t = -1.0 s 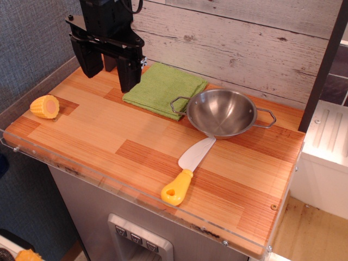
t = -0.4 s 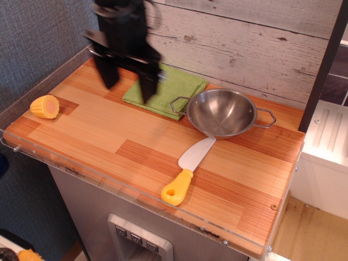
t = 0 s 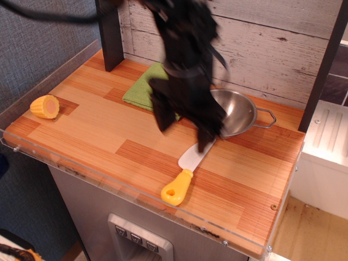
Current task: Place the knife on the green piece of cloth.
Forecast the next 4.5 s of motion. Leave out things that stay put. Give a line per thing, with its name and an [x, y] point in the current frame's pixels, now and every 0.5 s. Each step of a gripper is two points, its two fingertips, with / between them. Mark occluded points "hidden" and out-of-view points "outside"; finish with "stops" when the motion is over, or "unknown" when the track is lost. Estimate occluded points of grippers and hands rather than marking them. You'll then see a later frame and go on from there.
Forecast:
toy knife with yellow handle: [187, 171] [187, 171] [187, 171] [203, 176] [179, 147] [172, 128] [164, 109] [163, 95] [162, 91] [154, 93]
black robot gripper: [165, 130]/[201, 151] [164, 157]/[201, 179] [163, 184]/[201, 208] [180, 196]/[206, 212] [153, 171]/[179, 184] [147, 149]/[170, 161] [141, 126]/[160, 138] [141, 110]/[158, 121] [140, 106]/[157, 117] [133, 108]/[150, 119]

